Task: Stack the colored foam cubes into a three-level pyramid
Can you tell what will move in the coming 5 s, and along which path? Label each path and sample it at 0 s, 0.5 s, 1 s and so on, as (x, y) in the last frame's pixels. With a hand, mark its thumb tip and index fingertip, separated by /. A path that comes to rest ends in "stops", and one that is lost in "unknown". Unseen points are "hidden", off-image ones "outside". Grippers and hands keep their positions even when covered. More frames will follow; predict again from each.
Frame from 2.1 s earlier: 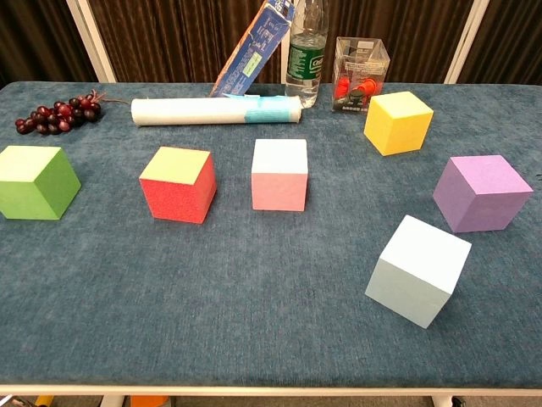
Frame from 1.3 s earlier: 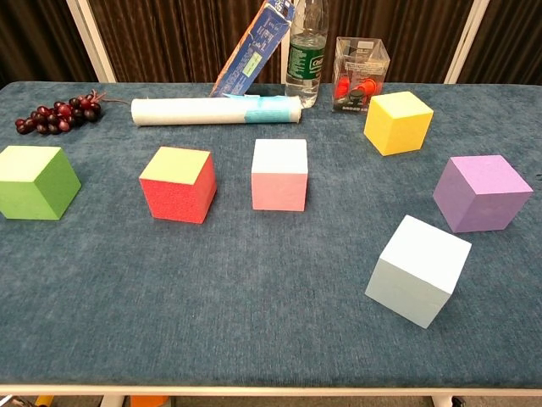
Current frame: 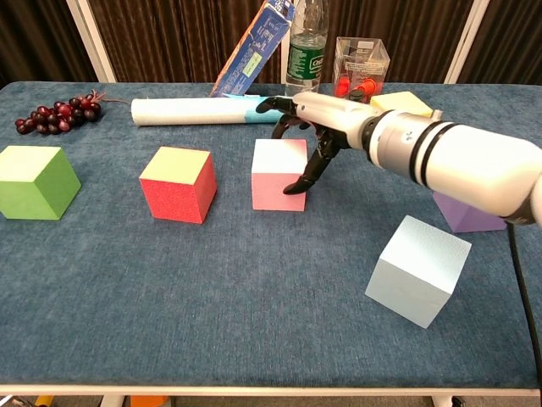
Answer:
pink foam cube: (279, 175) (260, 171) (248, 176) (246, 179) (246, 179) (246, 179) (246, 179) (246, 179) (247, 179) (253, 177) (254, 178)
red foam cube: (179, 184) (179, 184) (179, 184) (179, 184) (179, 184) (179, 184) (179, 184) (181, 183) (194, 175) (201, 173) (203, 174)
left robot hand: outside outside outside outside (21, 128)/(66, 60) (111, 187)/(174, 120) (145, 205)/(199, 145) (169, 197)/(205, 149) (185, 188)/(216, 142) (192, 185)/(224, 140) (194, 186)/(225, 141)
right robot hand: (285, 192)/(257, 110) (258, 182)/(240, 113) (249, 186)/(230, 113) (291, 159)/(273, 79) (429, 78)/(420, 0) (505, 80)/(484, 3) (514, 89)/(493, 12) (520, 94)/(501, 19) (527, 94)/(509, 19) (532, 96)/(514, 21) (534, 96)/(517, 22)

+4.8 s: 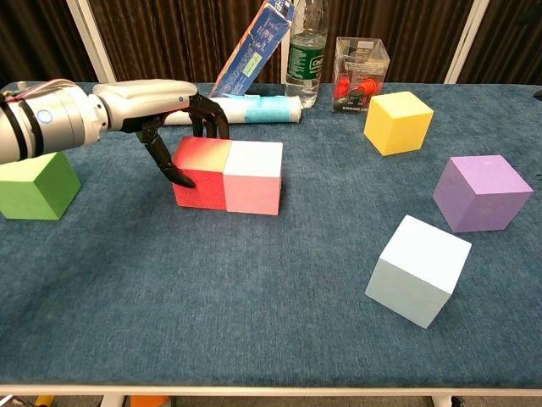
purple foam cube: (482, 193) (482, 193) (482, 193) (482, 193) (482, 193) (482, 193) (482, 193) (482, 193) (475, 186) (417, 166) (342, 161)
left robot hand: (194, 185)/(225, 140) (194, 188)/(225, 143) (196, 190)/(226, 145) (197, 191)/(228, 145) (194, 194)/(234, 139) (186, 184)/(232, 118) (78, 121)/(113, 42) (18, 119)/(52, 34) (4, 127)/(39, 41) (4, 124)/(38, 37) (0, 121)/(32, 34)
right robot hand: (534, 95)/(517, 21) (534, 96)/(517, 23) (535, 100)/(517, 25) (534, 102)/(517, 28) (536, 98)/(519, 26) (540, 94)/(524, 21) (530, 87)/(512, 11) (515, 166)/(481, 81) (491, 200)/(456, 117) (425, 178)/(399, 99) (347, 173)/(326, 95)

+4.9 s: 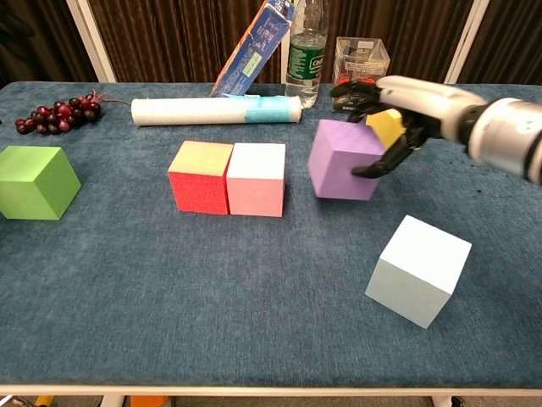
purple foam cube: (346, 159) (322, 167) (317, 174) (318, 174) (314, 175) (309, 176) stops
left robot hand: (0, 121)/(32, 34) (0, 121)/(32, 33) (1, 122)/(34, 33) (2, 123)/(35, 34) (2, 124)/(35, 35) (3, 125)/(36, 36) (3, 125)/(36, 36) (3, 125)/(37, 36) (7, 126)/(43, 37) (12, 127)/(48, 40) (11, 128)/(49, 43)
right robot hand: (352, 171)/(331, 93) (325, 180)/(306, 103) (318, 188)/(301, 111) (319, 188)/(303, 112) (313, 188)/(298, 112) (308, 189)/(293, 114) (305, 190)/(290, 116) (317, 179)/(300, 104) (369, 143)/(351, 60) (359, 163)/(343, 81) (338, 177)/(322, 95)

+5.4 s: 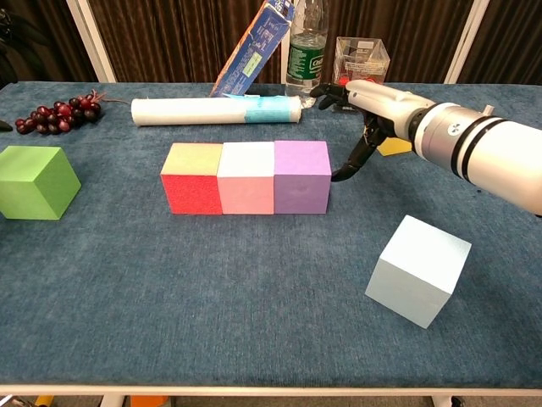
green foam cube: (35, 182) (35, 182) (35, 182) (35, 182) (52, 157) (83, 118) (164, 107) (193, 125) (205, 132) stops
left robot hand: (12, 129)/(49, 44) (7, 134)/(45, 50) (11, 169)/(55, 91) (13, 198)/(59, 129) (37, 179)/(74, 117) (77, 135)/(101, 76) (161, 122)/(191, 65) (185, 137)/(222, 78) (190, 141)/(235, 77) (187, 144)/(236, 83) (194, 147)/(235, 93)
right robot hand: (330, 178)/(311, 94) (346, 170)/(326, 83) (437, 116)/(418, 21) (483, 105)/(468, 14) (501, 104)/(488, 13) (517, 98)/(504, 7) (532, 97)/(520, 5) (534, 98)/(523, 6) (535, 98)/(525, 7) outside outside

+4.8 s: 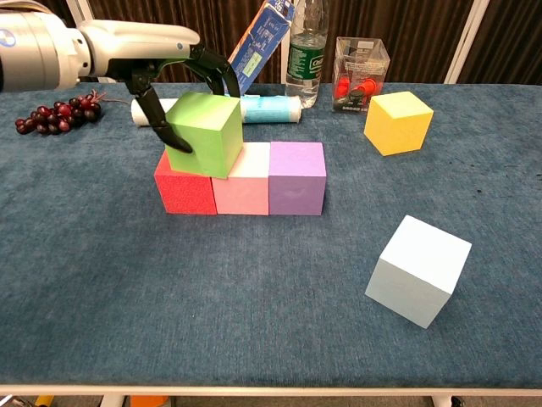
left robot hand: (191, 151)/(235, 97) (199, 140)/(234, 88) (204, 139)/(233, 87) (205, 143)/(234, 90) (205, 146)/(234, 92) (204, 149)/(236, 95) (203, 151)/(242, 94) (199, 144)/(246, 75) (112, 88)/(149, 12) (67, 76)/(95, 3) (49, 66)/(76, 0)
right robot hand: outside outside outside outside outside outside outside outside (504, 111)/(481, 28) (440, 125)/(410, 51) (413, 131)/(382, 65)

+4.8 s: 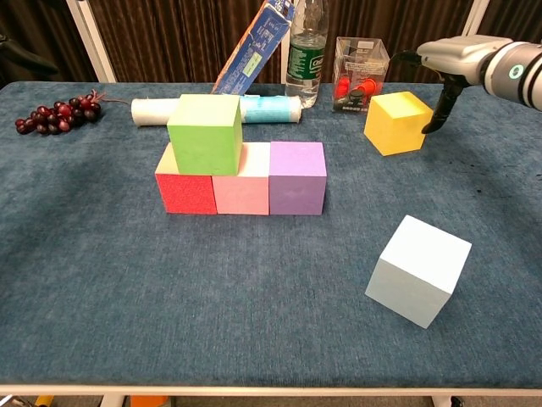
yellow foam cube: (398, 123) (395, 122) (398, 104) (361, 104) (316, 117) (296, 129) (289, 131) (286, 131) (286, 121) (295, 116) (298, 121)
left robot hand: (56, 69)/(83, 0) (39, 63)/(66, 0) (28, 68)/(46, 0) (20, 68)/(36, 0) (16, 67)/(30, 0) (13, 65)/(25, 0) (7, 62)/(19, 0) (2, 58)/(15, 0) outside outside outside
right robot hand: (423, 131)/(390, 62) (400, 131)/(369, 69) (407, 115)/(376, 35) (370, 115)/(332, 28) (320, 129)/(278, 46) (300, 141)/(255, 58) (306, 143)/(244, 56) (309, 149)/(237, 67) (303, 141)/(239, 67) (304, 136)/(256, 63) (301, 141)/(265, 67)

